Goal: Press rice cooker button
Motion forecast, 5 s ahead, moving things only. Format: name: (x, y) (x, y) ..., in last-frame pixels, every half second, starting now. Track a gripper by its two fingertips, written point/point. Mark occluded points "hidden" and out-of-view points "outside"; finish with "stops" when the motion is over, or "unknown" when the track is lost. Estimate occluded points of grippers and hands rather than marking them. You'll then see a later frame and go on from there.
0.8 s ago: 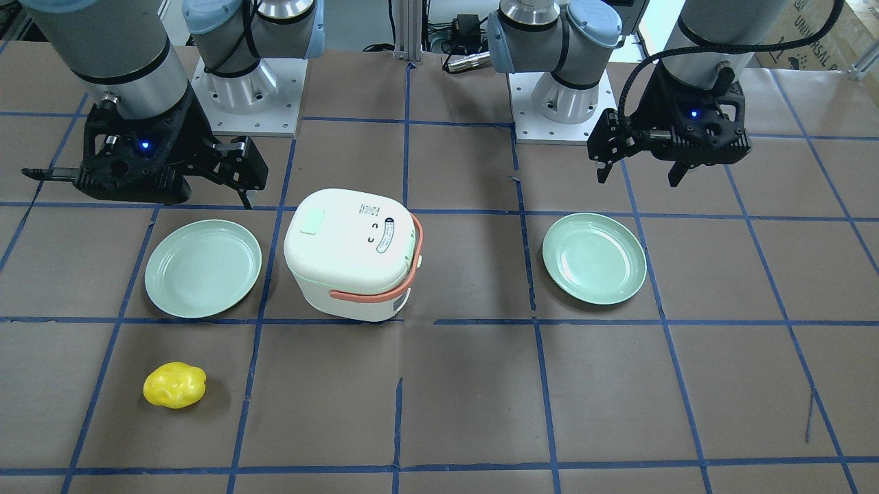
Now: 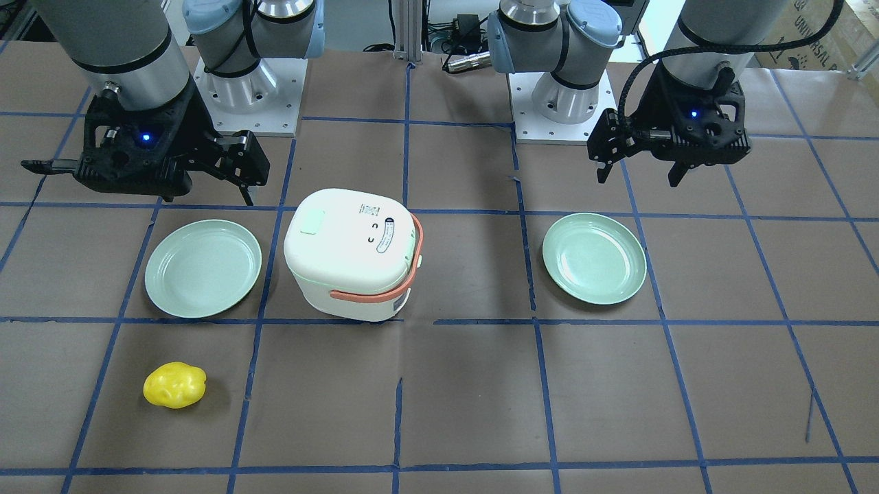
left gripper: (166, 200)/(250, 204) (217, 209)/(271, 212) (268, 217)/(291, 219) (295, 221)/(303, 222) (299, 221)/(307, 222) (304, 221)/(310, 222) (305, 222)/(311, 223) (305, 224)/(312, 225) (306, 227)/(313, 227) (306, 228)/(313, 229) (300, 223)/(312, 224)

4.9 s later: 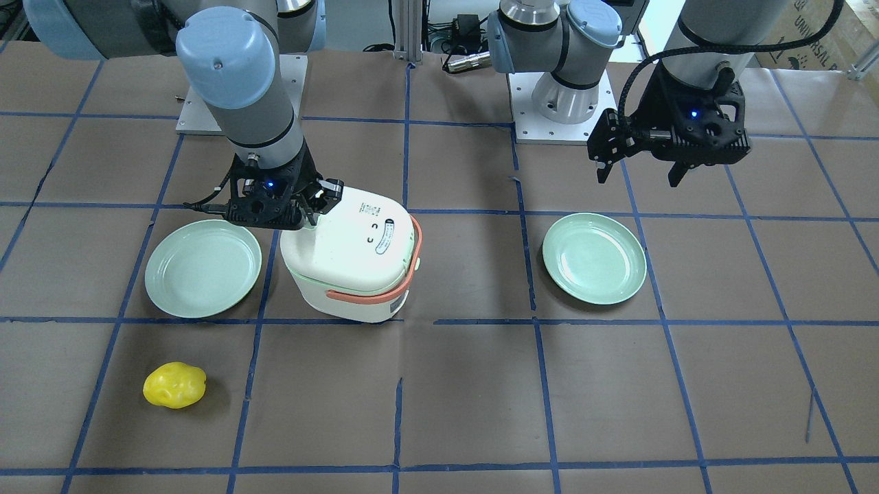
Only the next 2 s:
left gripper: (306, 224)/(313, 225) (252, 216)/(301, 218) (207, 213)/(285, 216) (188, 217)/(270, 220) (191, 217)/(272, 220)

